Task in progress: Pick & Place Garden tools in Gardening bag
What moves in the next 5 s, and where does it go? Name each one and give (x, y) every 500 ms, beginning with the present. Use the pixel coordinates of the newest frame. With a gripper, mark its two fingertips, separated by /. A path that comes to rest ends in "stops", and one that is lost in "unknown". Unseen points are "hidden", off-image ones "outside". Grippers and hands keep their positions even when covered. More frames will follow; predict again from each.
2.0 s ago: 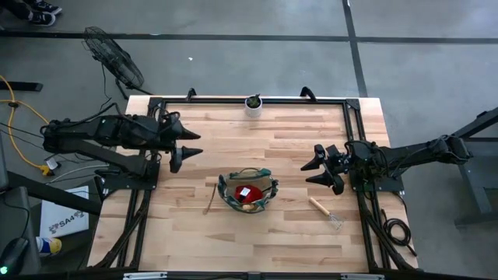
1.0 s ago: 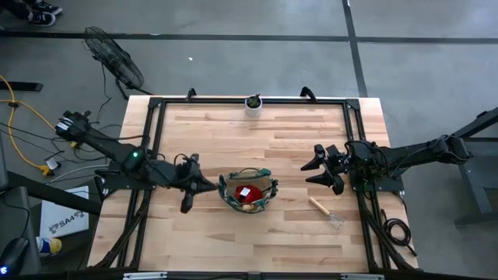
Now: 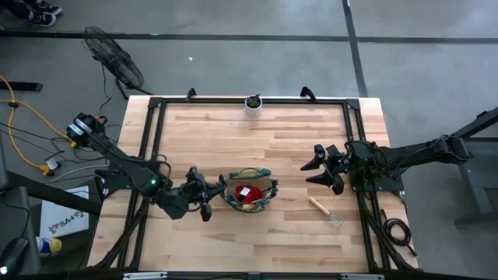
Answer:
green and beige gardening bag: (248, 191) (248, 190) (248, 190) (248, 190) (248, 190) (248, 190) (248, 190) (248, 189) (248, 189) (244, 188) (237, 185)
robot's left gripper: (224, 188)/(224, 188) (220, 183)/(220, 183) (215, 173)/(215, 173) (216, 182)/(216, 182) (225, 199)/(225, 201) (233, 198)/(232, 210) (236, 200)/(235, 212) (238, 197)/(238, 205) (238, 202)/(238, 203) (231, 198)/(231, 198) (219, 190)/(219, 190)

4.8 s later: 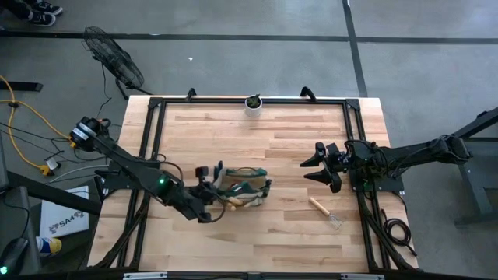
green and beige gardening bag: (242, 187) (230, 182) (223, 180) (223, 180) (223, 180) (223, 180) (223, 180) (222, 181) (220, 184) (216, 197) (216, 199)
robot's left gripper: (224, 193)/(224, 193) (209, 182)/(209, 182) (205, 181)/(206, 183) (204, 178)/(205, 185) (218, 176)/(219, 186) (234, 189)/(234, 199) (237, 192)/(237, 201) (239, 191)/(240, 198) (235, 206)/(235, 207) (213, 226)/(213, 226) (217, 222)/(217, 222)

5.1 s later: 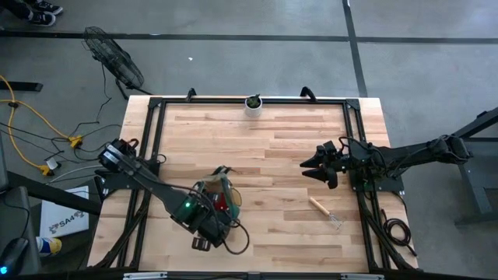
robot's left gripper: (216, 222)/(216, 222) (219, 221)/(218, 225) (217, 218)/(215, 230) (214, 194)/(216, 206) (201, 167)/(206, 178) (190, 170)/(193, 179) (180, 164)/(182, 172) (184, 173)/(184, 181) (188, 181)/(188, 187) (187, 183)/(185, 190) (186, 173)/(185, 174)
robot's right gripper: (301, 173)/(299, 166) (301, 173)/(300, 167) (301, 174)/(300, 168) (301, 174)/(300, 168) (303, 169)/(304, 162) (314, 188)/(319, 182) (318, 199)/(325, 192) (312, 206)/(320, 199) stops

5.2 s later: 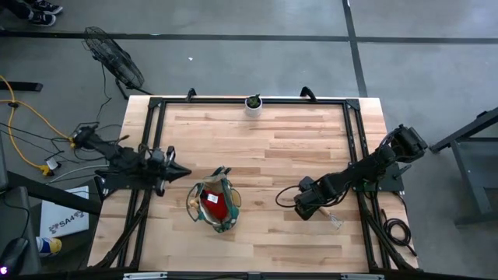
wooden-handled garden fork: (326, 212) (326, 212) (326, 212) (326, 212) (326, 212) (326, 212) (326, 212) (311, 206) (288, 196) (265, 189) (256, 189)
robot's right gripper: (309, 206)/(316, 199) (308, 206)/(315, 200) (306, 207)/(313, 200) (308, 206)/(315, 199) (311, 204)/(316, 197) (311, 205)/(315, 201) (312, 205)/(314, 203) (303, 200)/(305, 198) (283, 193)/(284, 191) (262, 187)/(261, 184) (253, 186)/(252, 183)

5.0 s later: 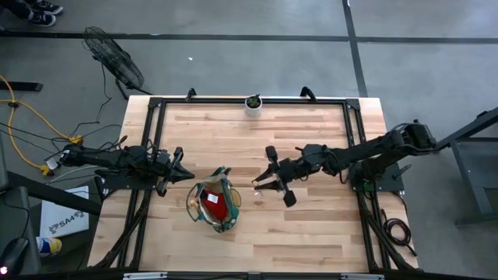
wooden-handled garden fork: (257, 189) (246, 188) (236, 189) (236, 190) stops
robot's right gripper: (254, 187)/(253, 184) (243, 186)/(243, 183) (233, 188)/(232, 185) (233, 188)/(232, 185) (231, 189)/(231, 186) (229, 190)/(229, 187) (230, 193)/(229, 190) (230, 193)/(229, 190) (225, 193)/(224, 190) (226, 195)/(224, 188) (230, 196)/(226, 182)

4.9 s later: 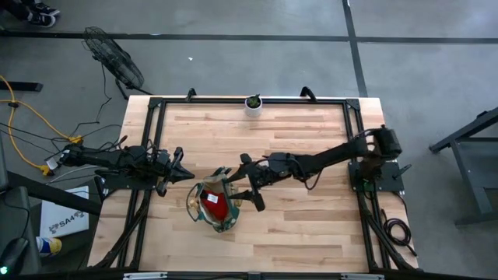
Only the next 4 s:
robot's right gripper: (228, 197)/(225, 183) (253, 196)/(249, 184) (280, 185)/(278, 174) (298, 178)/(296, 169) (305, 178)/(303, 169) (308, 176)/(306, 167) (310, 173)/(308, 165) stops

